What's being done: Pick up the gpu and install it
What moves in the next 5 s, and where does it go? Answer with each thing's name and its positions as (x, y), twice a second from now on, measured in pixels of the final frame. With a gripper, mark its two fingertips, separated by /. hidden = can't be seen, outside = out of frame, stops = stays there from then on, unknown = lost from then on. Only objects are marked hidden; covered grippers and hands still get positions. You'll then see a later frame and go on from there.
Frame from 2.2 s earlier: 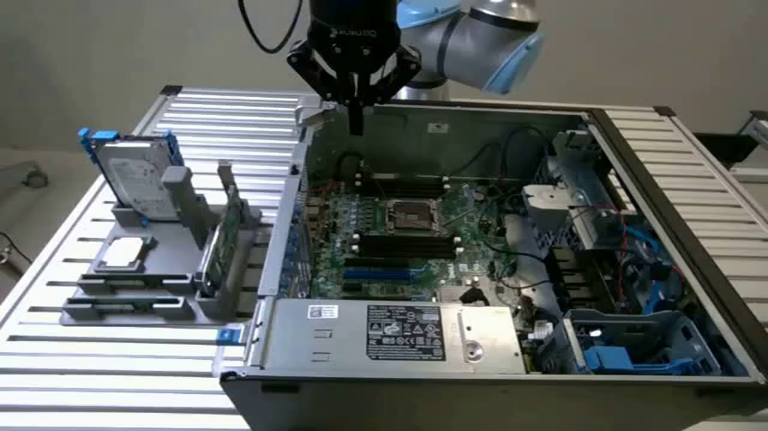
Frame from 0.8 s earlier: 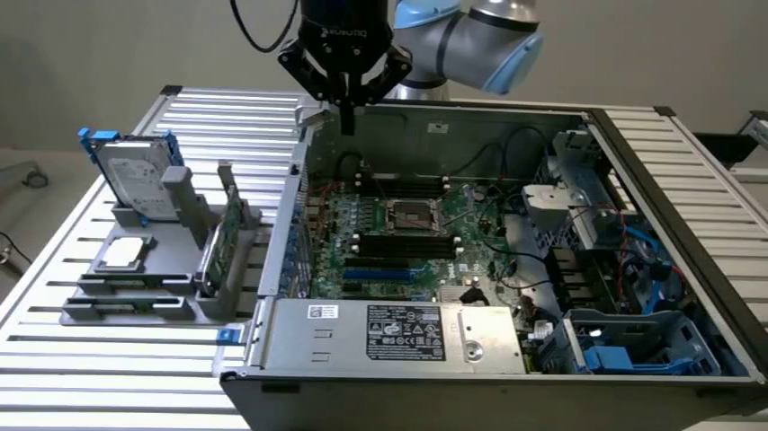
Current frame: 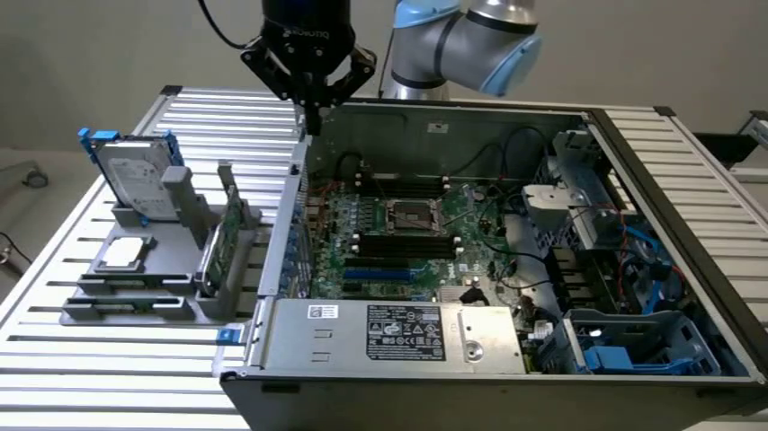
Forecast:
gripper: (314, 130)/(313, 130) (294, 132)/(293, 132) (273, 134)/(273, 134) (254, 137)/(253, 136) (240, 140)/(240, 140) (229, 144)/(228, 144) (222, 149)/(222, 149) (219, 154)/(219, 154) (218, 158)/(217, 158) stops

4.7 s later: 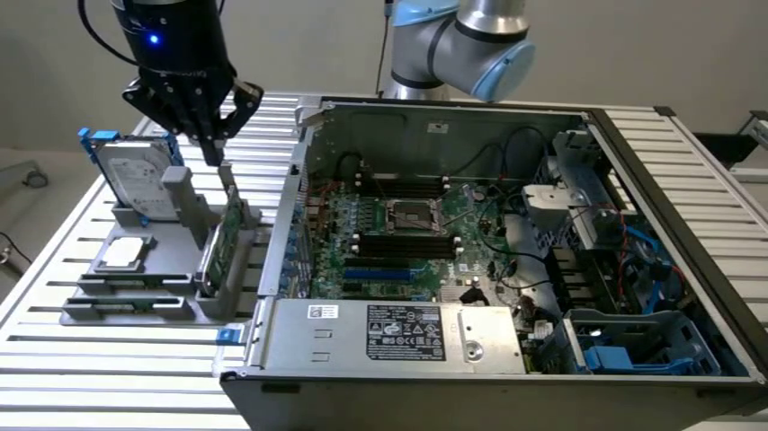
gripper: (217, 161)/(216, 161) (215, 163)/(214, 163) (211, 165)/(210, 165) (204, 166)/(203, 166) (203, 166)/(203, 166) (203, 166)/(203, 166) (204, 166)/(203, 166) (212, 168)/(194, 167) (216, 174)/(193, 173) (218, 180)/(194, 180) (216, 187)/(192, 187)

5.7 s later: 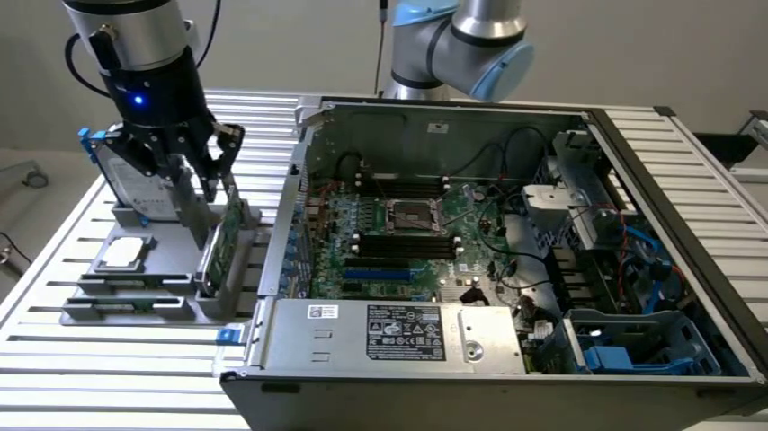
gripper: (212, 198)/(189, 198) (213, 204)/(190, 204) (215, 209)/(193, 209) (217, 214)/(195, 214) (219, 219)/(198, 220) (222, 224)/(201, 224) (225, 228)/(204, 229) (226, 232)/(206, 232) stops

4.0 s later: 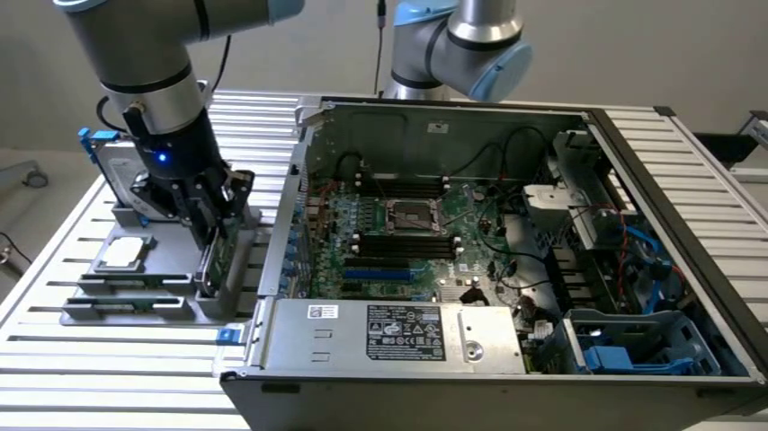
green graphics card: (220, 242) (220, 242) (220, 242) (220, 242) (220, 242) (220, 242) (220, 242) (220, 242) (217, 237) (215, 232) (213, 228)

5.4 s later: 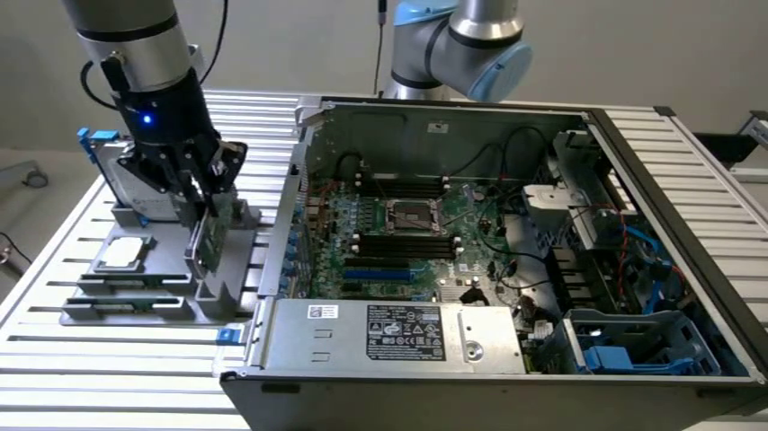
green graphics card: (211, 224) (213, 212) (216, 201) (218, 190) (220, 178) (224, 169) (229, 162) (241, 155) (256, 148) (272, 142) (294, 140)
gripper: (215, 212)/(201, 212) (210, 199)/(196, 199) (209, 185)/(194, 185) (216, 170)/(201, 170) (225, 154)/(209, 154) (231, 140)/(215, 140) (240, 132)/(223, 132) (250, 128)/(233, 126) (267, 122)/(250, 121) (285, 119)/(268, 117) (306, 119)/(289, 117)

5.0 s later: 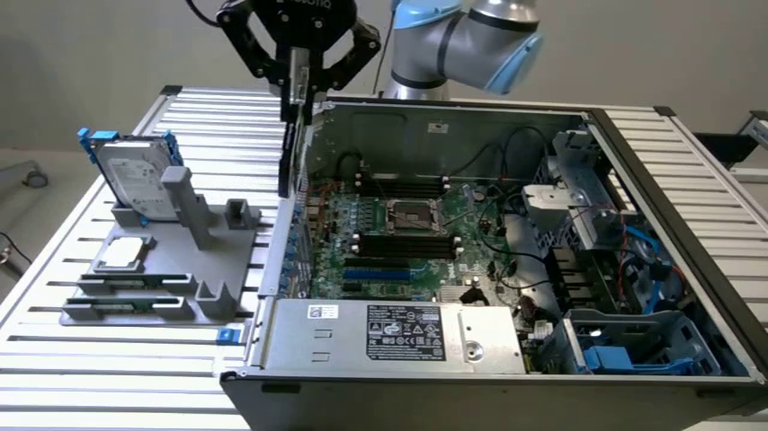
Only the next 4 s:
green graphics card: (294, 140) (317, 141) (340, 143) (363, 148) (387, 155) (407, 163) (422, 170) (425, 174) (427, 177)
gripper: (306, 119)/(289, 117) (328, 119)/(311, 117) (350, 120)/(334, 118) (373, 123)/(357, 121) (395, 130)/(379, 128) (416, 138)/(400, 136) (428, 144)/(414, 142) (431, 147)/(416, 145) (432, 150)/(417, 148)

